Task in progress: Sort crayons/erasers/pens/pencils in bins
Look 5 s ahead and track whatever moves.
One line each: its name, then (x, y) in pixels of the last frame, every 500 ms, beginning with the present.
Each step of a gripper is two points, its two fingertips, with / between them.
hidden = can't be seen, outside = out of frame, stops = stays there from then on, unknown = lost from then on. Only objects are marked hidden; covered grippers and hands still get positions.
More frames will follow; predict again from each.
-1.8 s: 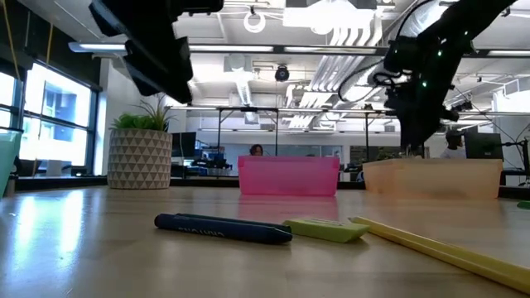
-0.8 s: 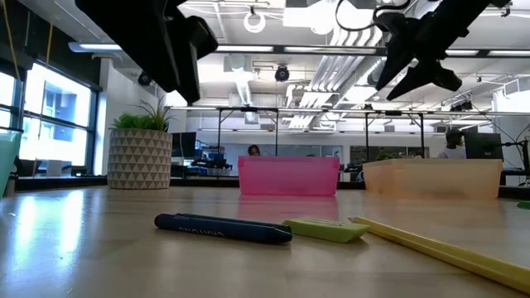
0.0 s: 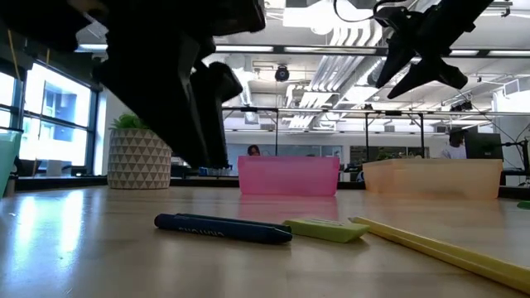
dark green crayon: (232, 223) (232, 223) (233, 224) (236, 224) (228, 222) (230, 205) (279, 131) (348, 81) hidden hidden hidden
robot's left gripper: (225, 172)/(209, 174) (218, 207)/(199, 216) (221, 207)/(204, 217) (218, 221)/(202, 232) (211, 228)/(209, 229) (195, 213)/(194, 213) (257, 143)/(257, 143) (335, 89)/(336, 89) (355, 45)/(355, 45) (355, 21)/(355, 21) (352, 19)/(353, 19)
robot's right gripper: (377, 88)/(388, 97) (378, 93)/(388, 101) (378, 93)/(388, 101) (378, 93)/(388, 101) (374, 83)/(384, 92) (380, 66)/(386, 75) (387, 56)/(388, 68) (400, 20)/(396, 33) outside/(381, 9) outside outside/(351, 4)

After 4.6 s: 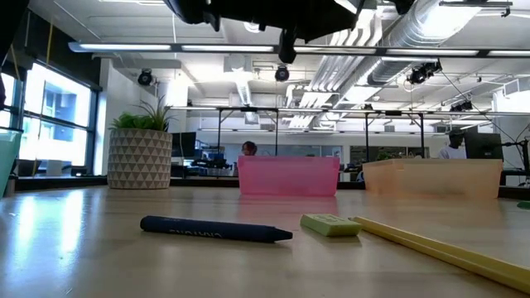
robot's left gripper: (354, 21)/(354, 21) (352, 20)/(352, 20) (347, 36)/(347, 36) (324, 75)/(330, 72) (281, 65)/(285, 64) (259, 60)/(262, 60) (259, 60)/(262, 60) (242, 67)/(243, 67) (218, 72)/(219, 71) (213, 90)/(213, 88) (221, 84)/(222, 82)
robot's right gripper: outside outside/(351, 4) (356, 13)/(356, 13) (405, 47)/(405, 48) (483, 78)/(483, 79) outside outside outside outside (519, 76)/outside (503, 116)/(515, 116)

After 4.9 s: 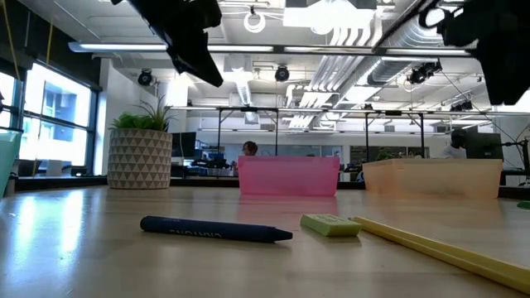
small green eraser: (525, 205) (525, 205) (525, 205) (525, 205) hidden (515, 196) (445, 166) (358, 121) (328, 101) (315, 123) (304, 160)
robot's left gripper: (219, 85)/(220, 83) (226, 79)/(227, 77) (225, 80)/(227, 78) (225, 80)/(227, 78) (226, 78)/(228, 77) (218, 88)/(220, 86) (206, 100)/(208, 97) (207, 99)/(209, 97) (207, 100)/(209, 97) (207, 99)/(209, 96) (205, 97)/(208, 89)
robot's right gripper: (497, 106)/(509, 105) (504, 146)/(519, 148) (504, 171)/outside (523, 197)/outside outside outside (448, 176)/(454, 179) (345, 113)/(349, 117) (324, 81)/(326, 85) (308, 116)/(310, 117) (299, 141)/(302, 143)

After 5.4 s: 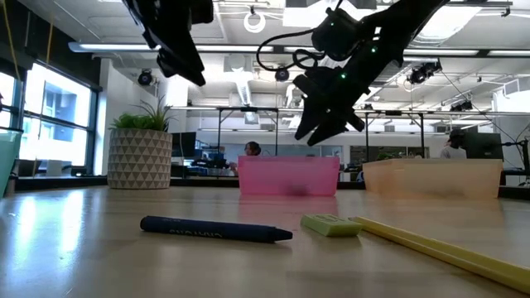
dark blue crayon: (216, 229) (216, 229) (216, 229) (216, 229) (216, 229) (216, 228) (217, 226) (217, 224) (216, 223) (294, 115) hidden
robot's left gripper: (203, 85)/(202, 73) (194, 49)/(186, 29) (183, 16)/outside (189, 60)/(181, 33) (195, 118)/(188, 98) (177, 197)/(163, 197) (186, 232)/(178, 240) (187, 245)/(185, 248) (182, 239)/(182, 239) (260, 138)/(260, 138) (364, 33)/(365, 33)
robot's right gripper: (296, 138)/(308, 144) (302, 111)/(313, 119) (316, 90)/(326, 99) (322, 93)/(331, 102) (322, 92)/(331, 101) (323, 93)/(333, 103) (324, 94)/(334, 103) (342, 73)/(348, 85) (386, 39)/(385, 59) (424, 7)/(412, 34) outside

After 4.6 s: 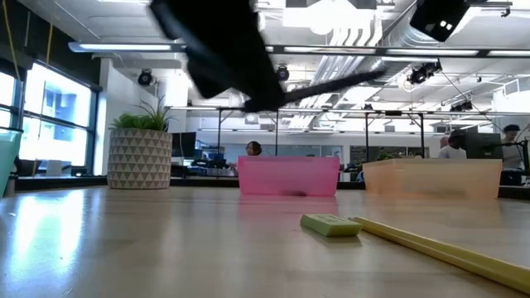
robot's left gripper: (283, 117)/(283, 117) (379, 18)/(379, 17) outside outside outside outside (354, 72)/(363, 61) (308, 118)/(317, 111) (258, 142)/(266, 138) (193, 151)/(197, 150) (170, 84)/(171, 80)
robot's right gripper: outside/(416, 23) outside outside outside outside outside (487, 16)/(486, 17) outside outside outside outside

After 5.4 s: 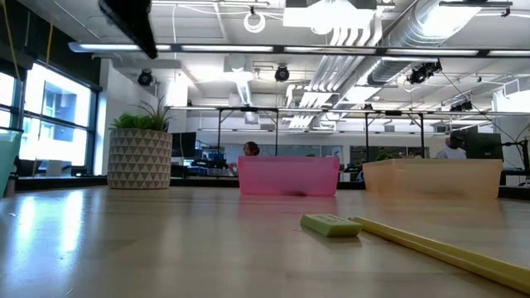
yellow pencil: (447, 252) (447, 252) (447, 252) (447, 252) (447, 252) (447, 252) (446, 250) (437, 161) (388, 33) hidden hidden
robot's left gripper: (159, 56)/(159, 52) (127, 91)/(129, 89) (119, 88)/(122, 85) (119, 94)/(121, 91) (122, 96)/(123, 93) (121, 96)/(122, 93) (119, 96)/(119, 93) (116, 95)/(115, 91) (136, 80)/(132, 66) (177, 6)/outside outside
robot's right gripper: outside outside outside/(418, 1) (387, 100)/(424, 110) (397, 202)/(443, 204) (415, 259)/(457, 254) (455, 267)/(457, 267) (429, 182)/(429, 182) (336, 42)/(336, 42) outside outside

